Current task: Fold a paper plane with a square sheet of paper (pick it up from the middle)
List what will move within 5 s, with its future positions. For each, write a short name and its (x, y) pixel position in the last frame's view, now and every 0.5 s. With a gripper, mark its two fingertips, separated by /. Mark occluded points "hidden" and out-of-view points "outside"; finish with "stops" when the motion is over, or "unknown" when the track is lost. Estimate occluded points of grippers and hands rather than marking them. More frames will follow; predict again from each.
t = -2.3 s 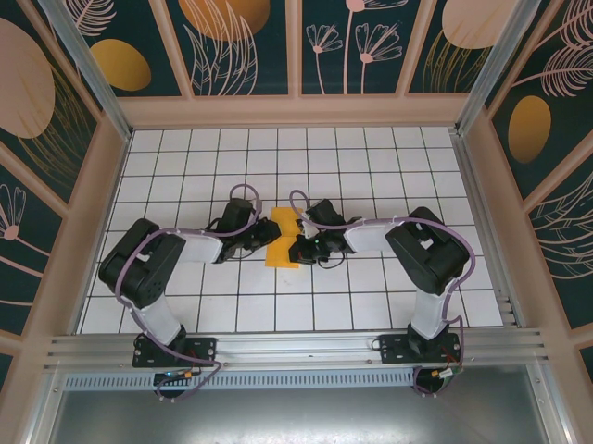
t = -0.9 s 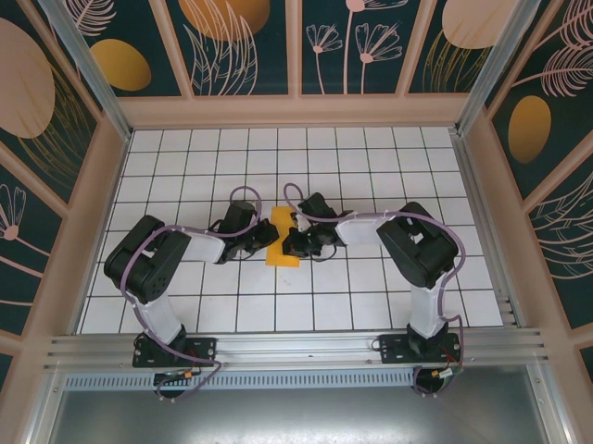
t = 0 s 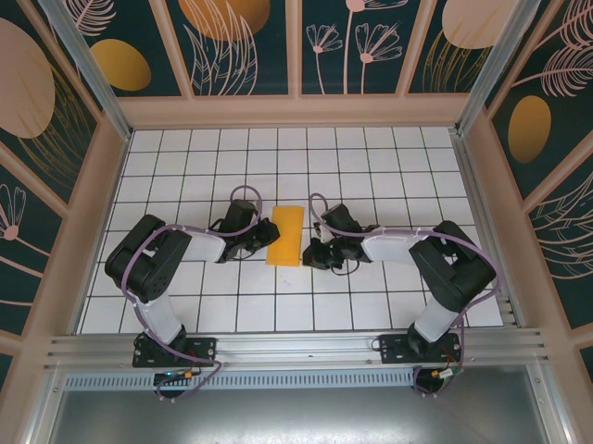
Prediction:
orange sheet of paper: (284, 236) (284, 236) (284, 236) (284, 234) (284, 232) (291, 235) (297, 238) (302, 241) (300, 241) (297, 243) (296, 244)
robot's left gripper: (276, 234)/(278, 233) (276, 234)/(278, 233) (277, 234)/(279, 233) (277, 234)/(280, 232) (263, 213)/(269, 210) (216, 208)/(228, 201) (186, 220)/(200, 210) (204, 233)/(221, 226) (243, 241)/(257, 235) (270, 218)/(279, 214) (283, 220)/(289, 217)
robot's right gripper: (303, 263)/(305, 263) (299, 243)/(306, 246) (296, 243)/(302, 247) (293, 241)/(297, 243) (293, 237)/(294, 237) (339, 211)/(339, 211) (313, 242)/(315, 241) (284, 231)/(291, 232) (292, 251)/(294, 252) (285, 253)/(289, 255) (312, 243)/(319, 247)

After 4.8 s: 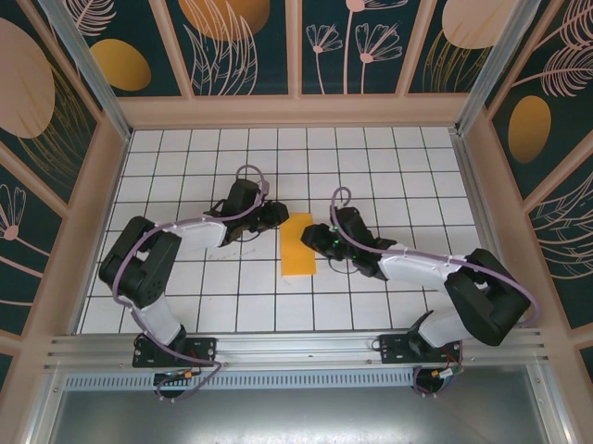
robot's left gripper: (281, 216)/(287, 214) (283, 222)/(289, 219) (283, 224)/(289, 222) (283, 224)/(289, 222) (284, 220)/(291, 217) (288, 229)/(293, 227) (283, 236)/(289, 234) (284, 236)/(289, 234) (280, 231)/(288, 229) (277, 248)/(288, 251) (299, 263)/(315, 277)
robot's right gripper: (302, 236)/(309, 240) (310, 248)/(318, 252) (310, 247)/(319, 253) (305, 246)/(313, 251) (307, 235)/(316, 240) (309, 239)/(319, 244) (306, 240)/(316, 245) (300, 239)/(309, 244) (300, 237)/(303, 239) stops

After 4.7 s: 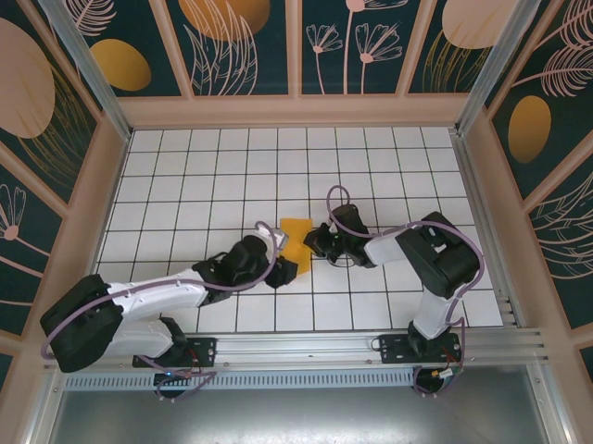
robot's left gripper: (283, 259)/(296, 265) (299, 264)/(315, 280) (301, 265)/(303, 266) (301, 261)/(302, 262) (295, 262)/(310, 275) (291, 257)/(306, 270) (298, 259)/(301, 261) (298, 259)/(299, 259) (295, 258)/(295, 258) (295, 262)/(295, 263) (290, 263)/(291, 264)
robot's right gripper: (304, 242)/(304, 243) (303, 240)/(304, 241) (304, 242)/(305, 244) (305, 235)/(309, 238) (299, 236)/(302, 239) (298, 236)/(302, 239) (298, 236)/(302, 239) (303, 236)/(310, 242) (310, 224)/(317, 228) (298, 224)/(300, 225) (299, 232)/(302, 233)

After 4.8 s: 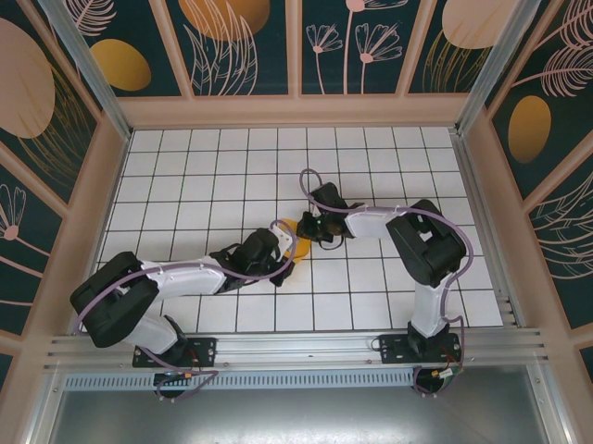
robot's left gripper: (292, 264)/(293, 265) (289, 259)/(290, 260) (288, 259)/(290, 259) (285, 255)/(287, 256) (284, 256)/(286, 256) (283, 256)/(285, 257) (283, 257)/(286, 258) (287, 256)/(289, 257) stops
robot's right gripper: (299, 233)/(301, 234) (299, 233)/(302, 233) (299, 233)/(301, 233) (299, 233)/(301, 233) (299, 233)/(301, 233) (299, 233)/(301, 233) (298, 233)/(301, 233) (312, 219)/(318, 221) (312, 257)/(312, 257) (293, 271)/(293, 271) (309, 220)/(310, 221)

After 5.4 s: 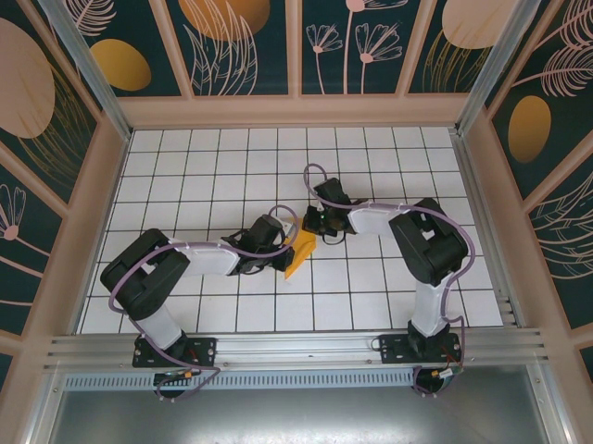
robot's right gripper: (306, 226)/(306, 226) (305, 226)/(306, 227) (305, 226)/(306, 226) (305, 226)/(305, 226) (304, 226)/(305, 226) (316, 225)/(317, 225) (295, 266)/(296, 266) (291, 269)/(291, 269) (290, 272)/(291, 273) (290, 274)/(291, 274) (295, 267)/(296, 268)

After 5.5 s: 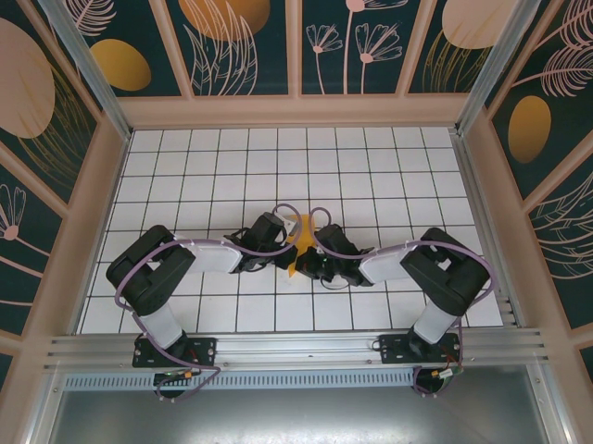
robot's left gripper: (292, 253)/(295, 254) (292, 253)/(295, 254) (292, 253)/(295, 254) (292, 253)/(295, 254) (292, 252)/(294, 253) (292, 252)/(294, 253) (292, 252)/(294, 253) (291, 252)/(294, 253) (291, 252)/(294, 253) (285, 234)/(297, 237) (298, 255)/(303, 255)
robot's right gripper: (296, 266)/(297, 266) (300, 256)/(300, 256) (302, 251)/(303, 252) (303, 255)/(303, 255) (310, 244)/(310, 244) (310, 245)/(310, 246) (314, 237)/(314, 237) stops

